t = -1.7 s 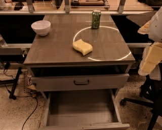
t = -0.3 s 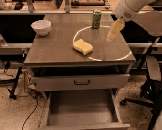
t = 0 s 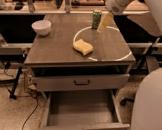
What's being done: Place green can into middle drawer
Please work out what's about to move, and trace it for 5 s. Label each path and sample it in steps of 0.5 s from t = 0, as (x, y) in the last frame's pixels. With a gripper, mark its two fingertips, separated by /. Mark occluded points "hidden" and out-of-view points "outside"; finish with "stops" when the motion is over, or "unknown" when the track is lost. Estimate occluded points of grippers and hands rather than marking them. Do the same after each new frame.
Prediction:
green can: (96, 19) (96, 19) (96, 19) (96, 19) (96, 19) (97, 19) (97, 18) (96, 17) (95, 19) (94, 21) (97, 24)
robot gripper with yellow fingers: (99, 31)/(105, 5) (101, 33)/(108, 8) (100, 31)/(108, 11) (96, 27)/(103, 13) (91, 23)/(96, 14) (89, 22)/(95, 14) (90, 21)/(94, 15) (91, 20)/(94, 16) (90, 23)/(94, 17) (90, 25)/(94, 18) (92, 28)/(96, 20)

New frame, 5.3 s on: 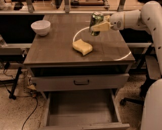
green can: (96, 24) (99, 29) (106, 43) (113, 58) (116, 67) (113, 74) (108, 89) (98, 101) (94, 103) (89, 104) (85, 103)
robot gripper with yellow fingers: (92, 28)/(95, 20) (95, 35)/(98, 25) (101, 51)/(105, 38) (107, 67)/(111, 53) (111, 76)/(114, 62) (108, 83)/(111, 68) (104, 98)/(106, 83) (95, 110)/(96, 94) (91, 111)/(92, 96) (86, 111)/(87, 97) (82, 110)/(83, 97)

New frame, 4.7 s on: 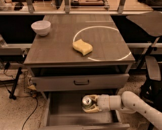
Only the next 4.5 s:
green can: (87, 103) (84, 103) (84, 105) (85, 106) (86, 108) (87, 110) (86, 110) stops
robot gripper with yellow fingers: (84, 110)/(85, 97) (81, 110)/(82, 97) (81, 111)/(82, 99) (83, 112)/(83, 100) (84, 113)/(85, 102) (85, 120)/(87, 101) (89, 123)/(92, 99) (95, 123)/(100, 99) (105, 112)/(109, 101) (113, 104)/(114, 102)

